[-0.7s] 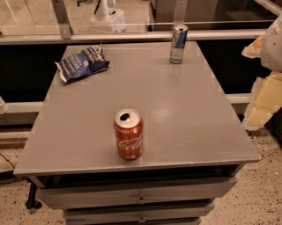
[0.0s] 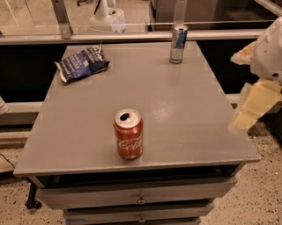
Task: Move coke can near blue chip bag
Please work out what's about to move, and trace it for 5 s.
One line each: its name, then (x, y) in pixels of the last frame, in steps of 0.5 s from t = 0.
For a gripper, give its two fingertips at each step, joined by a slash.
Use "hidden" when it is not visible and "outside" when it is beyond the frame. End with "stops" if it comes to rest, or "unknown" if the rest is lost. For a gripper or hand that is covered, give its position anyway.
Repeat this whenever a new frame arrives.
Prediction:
red coke can: (129, 134) (129, 134) (129, 134) (129, 134) (129, 134) (130, 131) (131, 127) (144, 115) (159, 101) (156, 97) (148, 87)
robot gripper: (234, 130)/(232, 59) (201, 142)/(204, 78) (168, 153)/(175, 97) (147, 156)/(157, 101) (130, 160)/(143, 103) (127, 148)/(138, 108) (124, 137)/(133, 113) (136, 125)/(146, 103) (151, 111)/(160, 89) (148, 107)/(157, 85) (140, 95)/(149, 76)

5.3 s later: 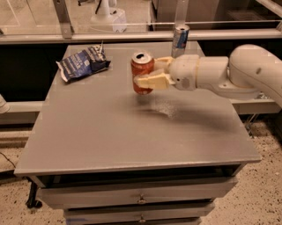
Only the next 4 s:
red coke can: (143, 73) (130, 56) (117, 48) (114, 52) (111, 55) (112, 56) stops
robot gripper: (135, 80)/(144, 63) (123, 63)/(131, 46) (111, 54)/(118, 40) (108, 57)/(115, 43) (104, 59)/(111, 46) (106, 61)/(113, 47) (107, 61)/(114, 47) (111, 72)/(130, 45) (120, 79)/(144, 47)

